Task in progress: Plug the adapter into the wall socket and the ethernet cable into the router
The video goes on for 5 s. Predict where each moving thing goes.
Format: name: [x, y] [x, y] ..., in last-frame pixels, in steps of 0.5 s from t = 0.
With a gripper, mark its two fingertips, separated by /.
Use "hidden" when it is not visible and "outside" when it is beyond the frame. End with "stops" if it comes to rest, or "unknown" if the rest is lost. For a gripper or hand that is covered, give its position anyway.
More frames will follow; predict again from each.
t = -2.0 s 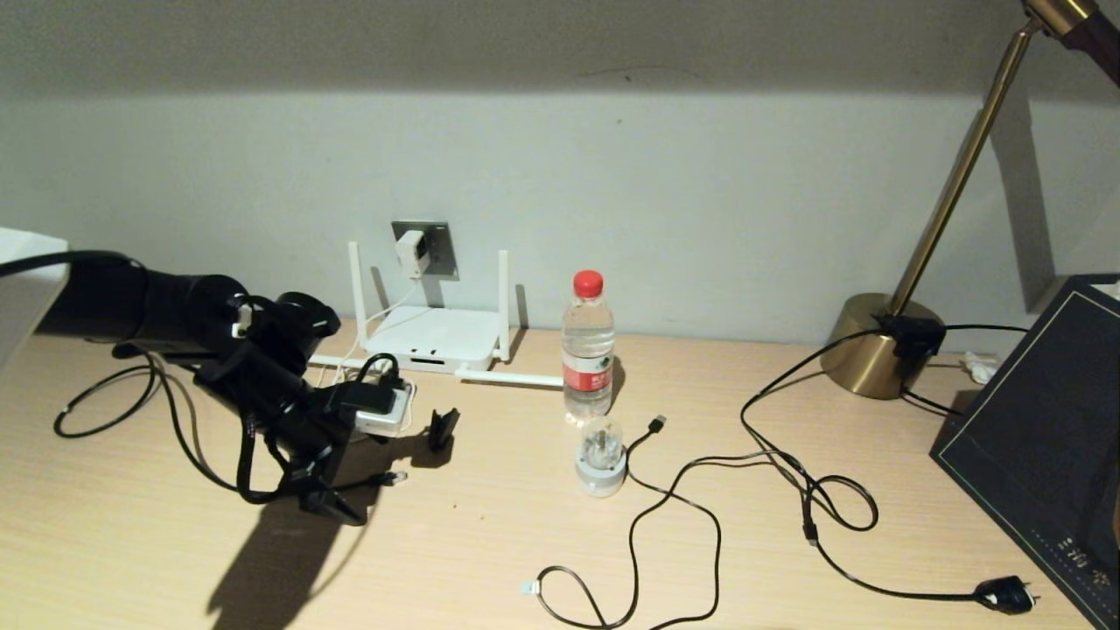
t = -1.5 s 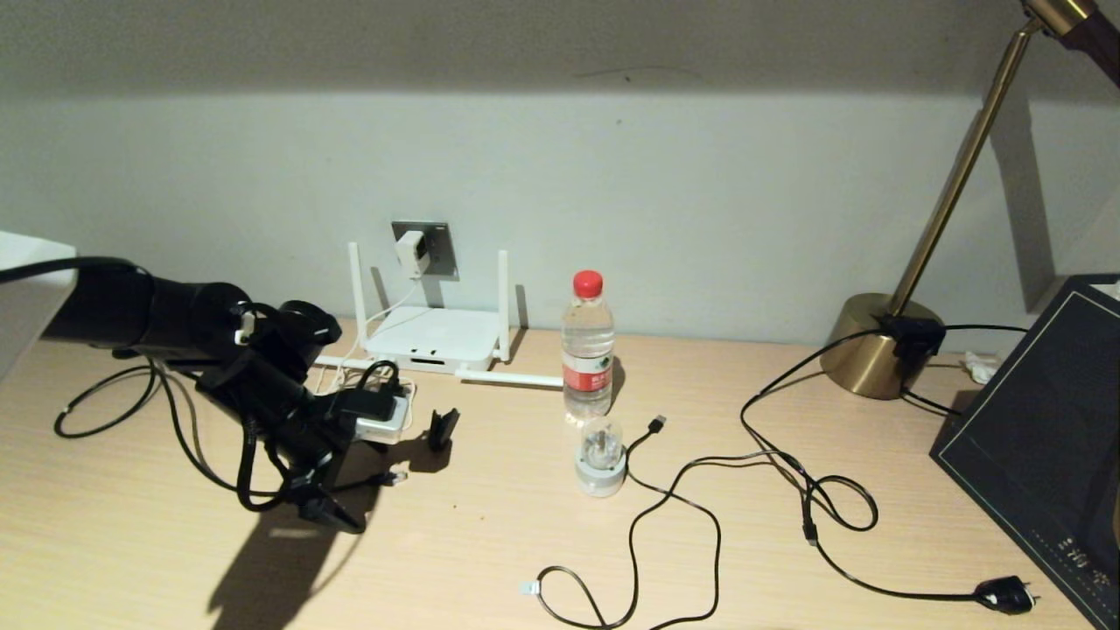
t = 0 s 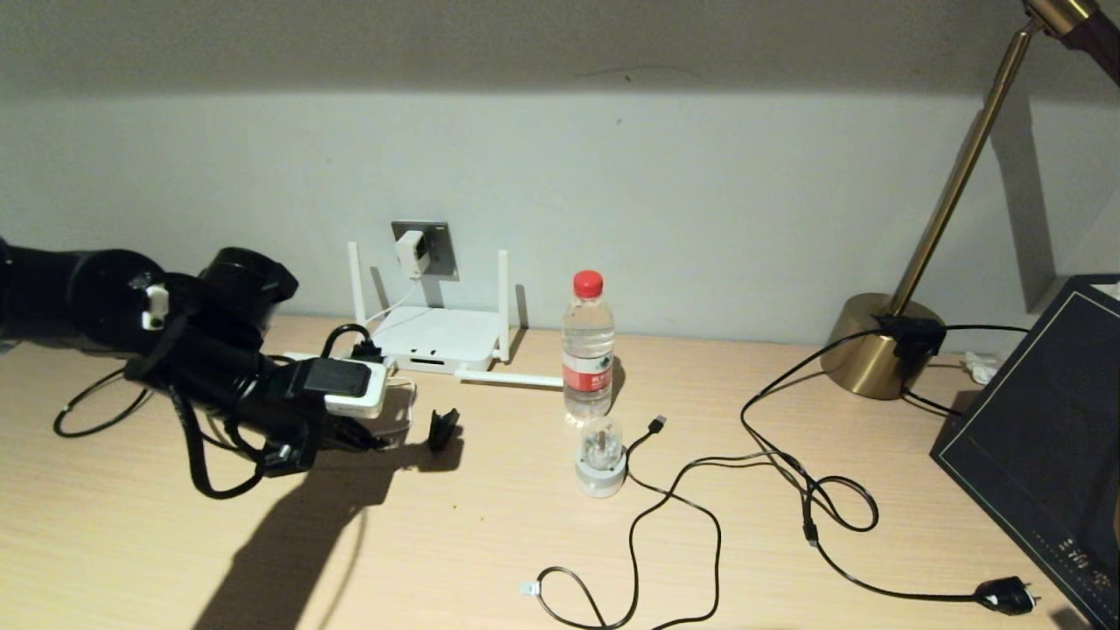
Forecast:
black ethernet cable: [221, 416] [245, 386] [268, 372] [276, 371] [282, 369] [288, 371] [292, 373] [297, 373] [306, 373] [306, 375] [312, 383]
robot's left gripper: [367, 440]/[366, 443] [392, 345]/[392, 349] [409, 319]/[409, 324] [408, 330]/[408, 335] [437, 304]/[437, 309] [460, 306]/[460, 311] [464, 311]/[464, 316] [463, 308]/[463, 313] [464, 312]/[464, 318] [467, 314]/[467, 320] [472, 299]/[474, 347]
robot's right gripper: outside [892, 461]/[891, 461] [595, 384]/[628, 395] [502, 341]/[572, 353] [451, 331]/[541, 341] [433, 311]/[531, 325] [430, 306]/[531, 322] [452, 311]/[521, 322] [486, 315]/[494, 316] [486, 323]/[495, 324] [485, 331]/[493, 332]

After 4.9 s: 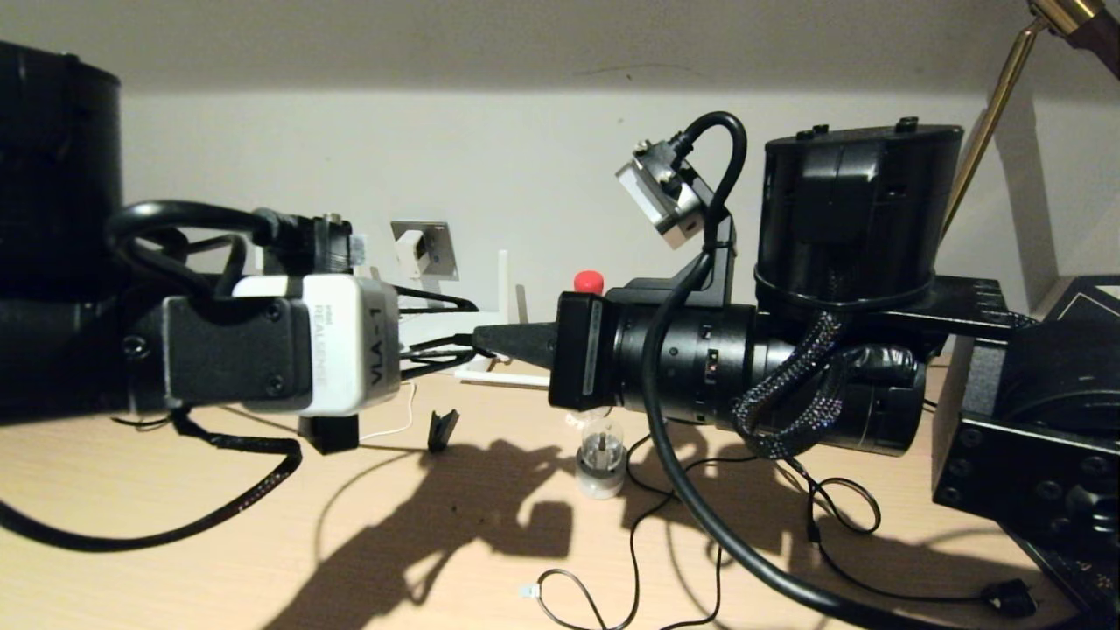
black ethernet cable: [310, 383] [323, 385] [373, 354] [398, 328] [403, 310] [413, 294] [446, 301] [446, 301] [445, 304] [443, 308] [441, 313]
robot's left gripper: [471, 303]/[472, 337] [457, 262]/[464, 376] [432, 172]/[461, 335] [554, 204]/[560, 383] [587, 142]/[602, 347] [622, 111]/[634, 319] [619, 87]/[640, 304] [622, 88]/[646, 304] [628, 92]/[651, 307] [631, 94]/[655, 309] [646, 177]/[656, 272]
robot's right gripper: [485, 331]/[494, 332] [496, 329]/[504, 330] [603, 275]/[608, 283] [681, 212]/[682, 227] [644, 206]/[644, 222] [641, 193]/[642, 210] [696, 195]/[695, 214] [692, 200]/[691, 219] [683, 211]/[683, 230] [680, 217]/[680, 237] [675, 219]/[675, 239]

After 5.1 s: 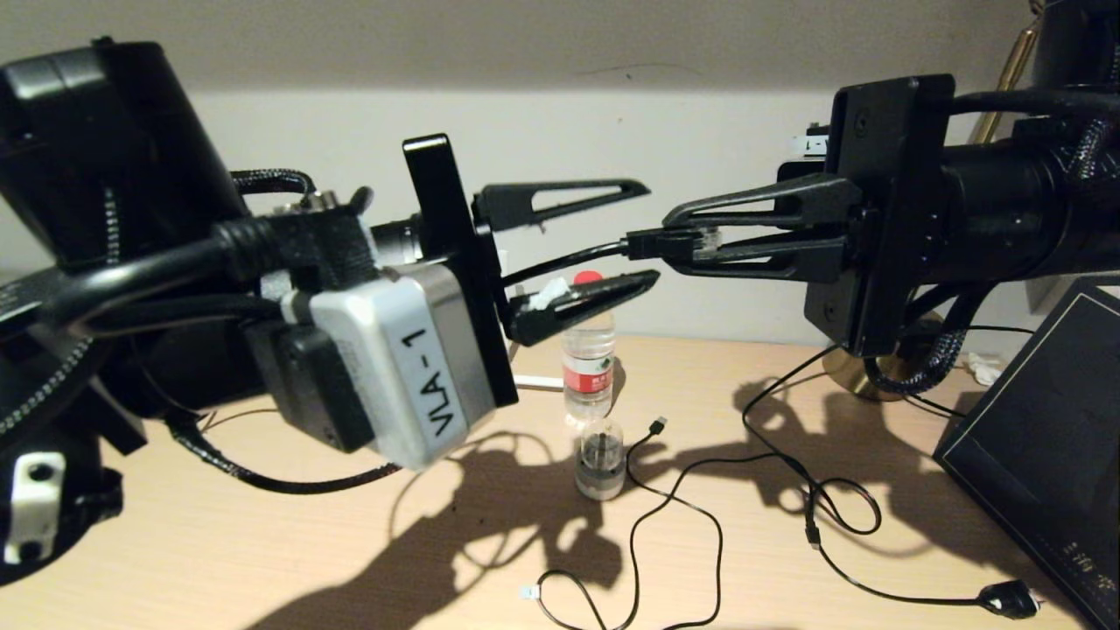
black ethernet cable: [441, 313] [438, 322] [434, 327] [327, 387] [245, 411] [207, 437] [175, 459] stops
robot's left gripper: [648, 196]/[655, 260] [652, 239]/[653, 252] [652, 248]/[653, 261] [507, 327]/[509, 335] [401, 343]/[405, 346] [335, 456]/[339, 456] [325, 475]/[330, 475] [344, 474]/[349, 474] [374, 447]/[379, 446] [370, 443]/[376, 443] [358, 433]/[363, 433]
robot's right gripper: [675, 219]/[675, 239] [671, 223]/[671, 242] [665, 194]/[666, 270] [759, 159]/[757, 250] [1002, 293]/[1004, 293] outside outside outside outside stops

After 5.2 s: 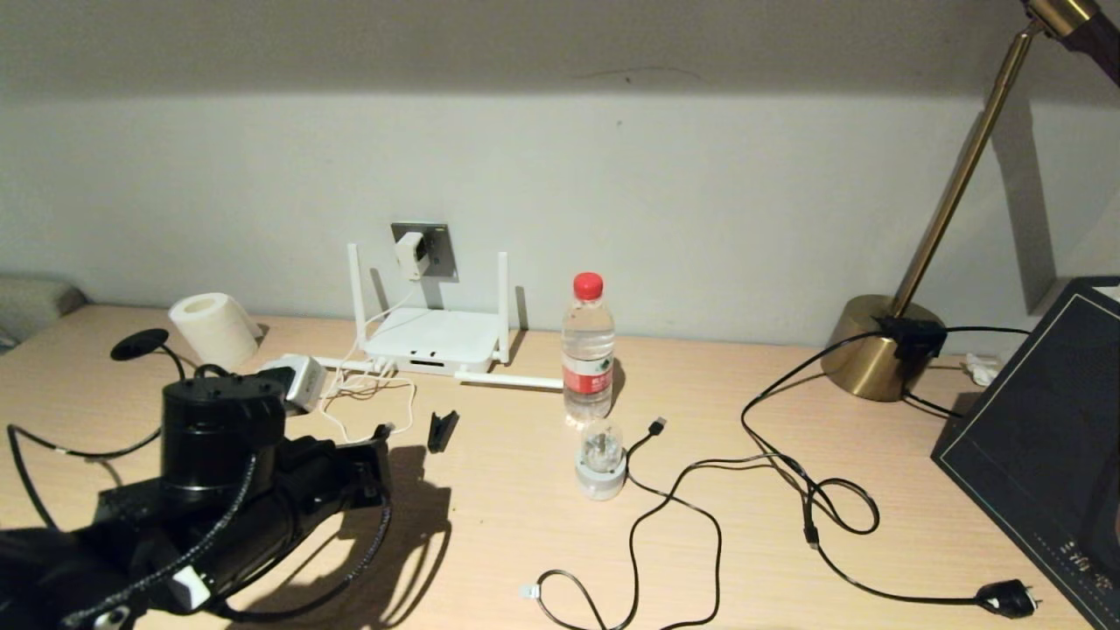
black ethernet cable: [184, 459] [184, 463] [184, 461] [184, 459] [193, 454] [212, 442] [225, 434] stops
robot's left gripper: [368, 441]/[373, 441] [370, 459]/[375, 458] [363, 460]/[368, 459] [371, 449]/[376, 449] [371, 439]/[376, 439] [384, 399]/[388, 399] [401, 386]/[405, 386] [396, 388]/[400, 388] [393, 392]/[398, 392] stops

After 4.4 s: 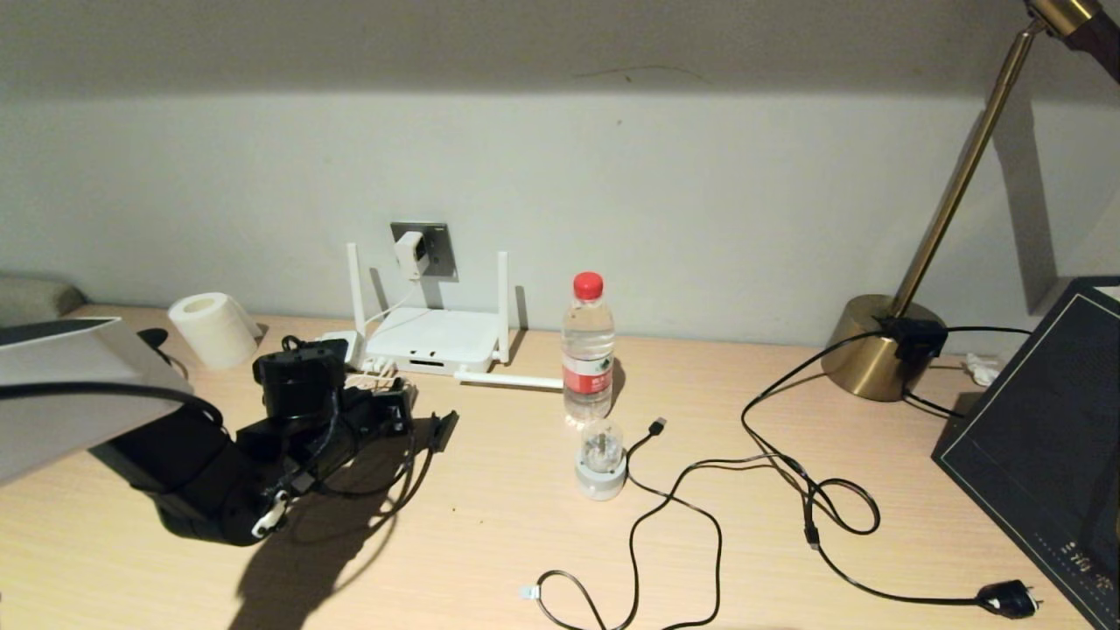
robot's left gripper: [392, 394]/[396, 393] [392, 398]/[396, 398] [395, 389]/[399, 389] [394, 390]/[398, 390] [393, 383]/[397, 383] [395, 378]/[399, 378] [395, 374]/[398, 374] [397, 373]/[401, 373] stops

